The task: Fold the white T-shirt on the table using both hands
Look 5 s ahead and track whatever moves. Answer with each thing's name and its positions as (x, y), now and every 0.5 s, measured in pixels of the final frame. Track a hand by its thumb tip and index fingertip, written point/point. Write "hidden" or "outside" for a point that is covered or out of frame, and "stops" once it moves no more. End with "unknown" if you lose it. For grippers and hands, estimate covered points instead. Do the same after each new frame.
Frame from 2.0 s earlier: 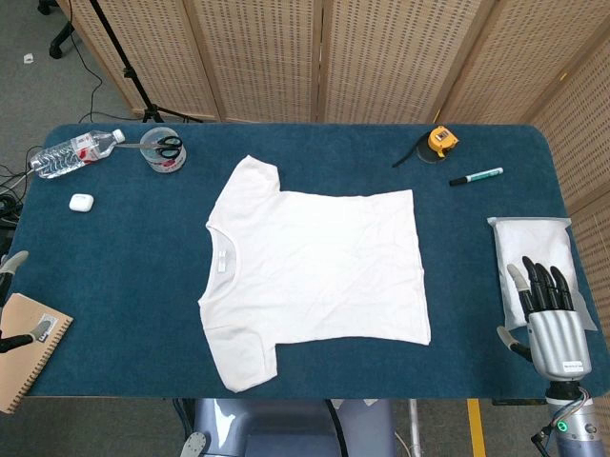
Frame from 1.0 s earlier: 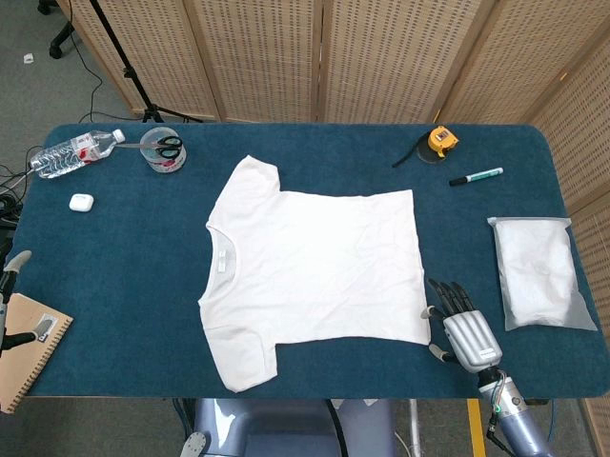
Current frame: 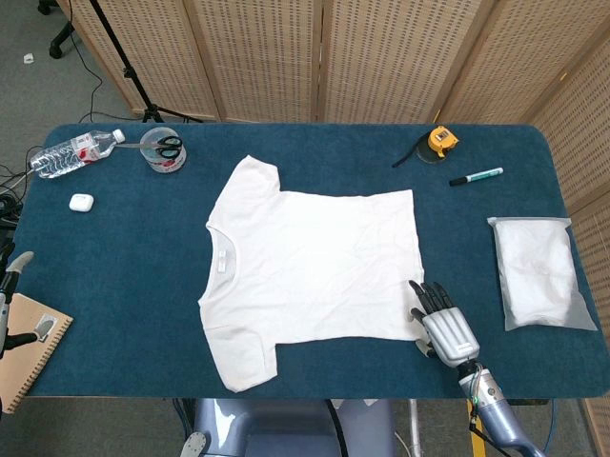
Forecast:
white T-shirt: (305, 269) (305, 269) (305, 269) (305, 269) (305, 269) (305, 269) (305, 269) (305, 269) (304, 269) (301, 282) (297, 301)
left robot hand: (52, 321)/(32, 252) (54, 322)/(36, 254) (97, 340)/(100, 281) (161, 373)/(184, 347) (202, 388)/(224, 370) (220, 391)/(240, 378) (227, 389)/(241, 379) (231, 385)/(240, 379) (227, 383)/(234, 377) (210, 398)/(219, 392) (185, 420)/(200, 410)
right robot hand: (417, 342)/(410, 320) (419, 336)/(416, 327) (419, 334)/(415, 327) (419, 334)/(415, 326) (421, 332)/(417, 324) (422, 330)/(418, 322) (422, 329)/(419, 322) (423, 329)/(419, 321) (414, 334)/(409, 327) (412, 360)/(405, 351) (410, 385)/(401, 377)

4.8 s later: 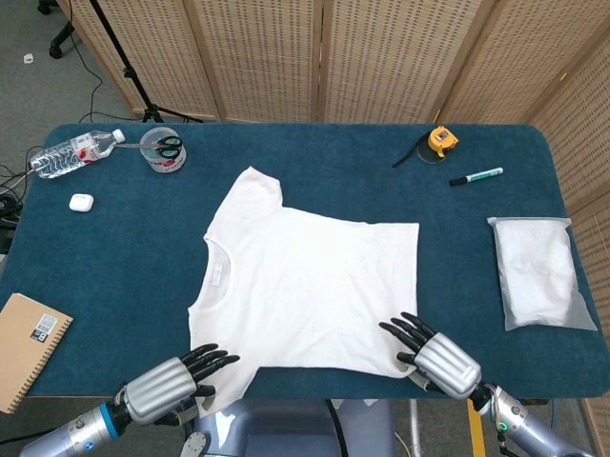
white T-shirt: (298, 293) (295, 312) (301, 303) (300, 281) (299, 267) stops
left robot hand: (197, 410)/(207, 405) (166, 433)/(191, 418) (187, 375)/(199, 365) (210, 301)/(217, 294) (228, 257)/(235, 250) (238, 244)/(244, 237) (239, 226)/(244, 219) (232, 208)/(237, 202) (231, 197)/(235, 189) (237, 198)/(244, 169) (222, 220)/(240, 172)
right robot hand: (411, 375)/(402, 368) (408, 399)/(398, 391) (415, 364)/(407, 355) (419, 301)/(413, 291) (419, 259)/(413, 249) (425, 265)/(419, 215) (468, 286)/(472, 222) (481, 288)/(490, 223) stops

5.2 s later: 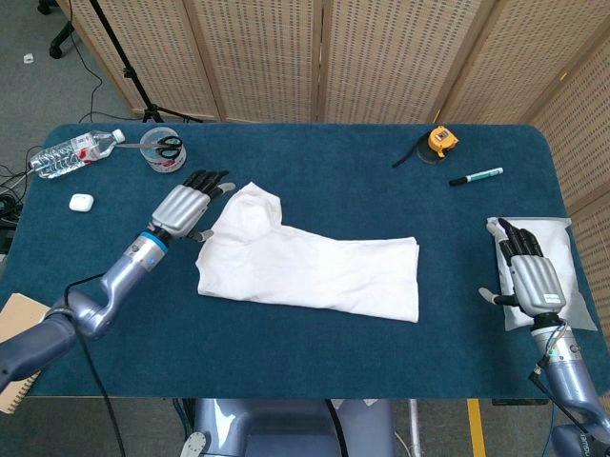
white T-shirt: (298, 264) (298, 264) (298, 264) (298, 264) (298, 264) (298, 264) (299, 264) (300, 264) (296, 264) (263, 261) (197, 256)
left robot hand: (212, 232)/(234, 186) (191, 255)/(212, 227) (186, 258)/(206, 234) (191, 262)/(208, 242) (197, 266)/(217, 244) (203, 262)/(220, 245) (208, 257)/(219, 249) (210, 255)/(220, 247) (206, 251)/(216, 243) (165, 245)/(173, 235) (91, 233)/(99, 223)

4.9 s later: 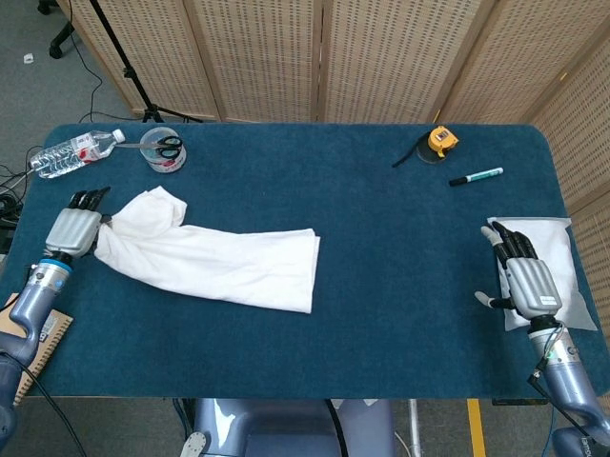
white T-shirt: (203, 256) (181, 256) (195, 259) (223, 265) (236, 266) (239, 266) stops
left robot hand: (98, 234)/(106, 224) (77, 230)/(85, 218) (115, 227)/(125, 216) (199, 242)/(208, 232) (265, 265)/(273, 257) (287, 265)/(295, 258) (284, 265)/(317, 225) (252, 252)/(283, 208) (249, 243)/(277, 204) (225, 220)/(241, 197) (218, 223)/(228, 210)
right robot hand: (476, 293)/(482, 228) (476, 293)/(483, 227) (477, 292)/(485, 226) (479, 292)/(489, 225) (481, 290)/(493, 223) (482, 289)/(495, 223) (480, 290)/(491, 224) stops

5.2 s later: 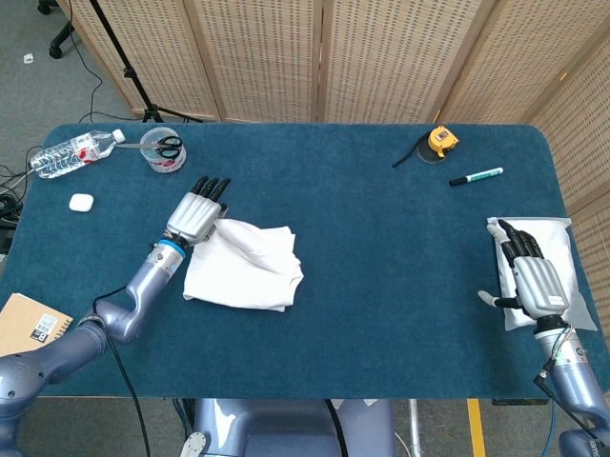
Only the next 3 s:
left robot hand: (215, 225)/(223, 215) (222, 218)/(230, 208) (239, 215)/(252, 199) (230, 213)/(248, 165) (242, 228)/(264, 192) (264, 229)/(283, 194) (268, 223)/(288, 184)

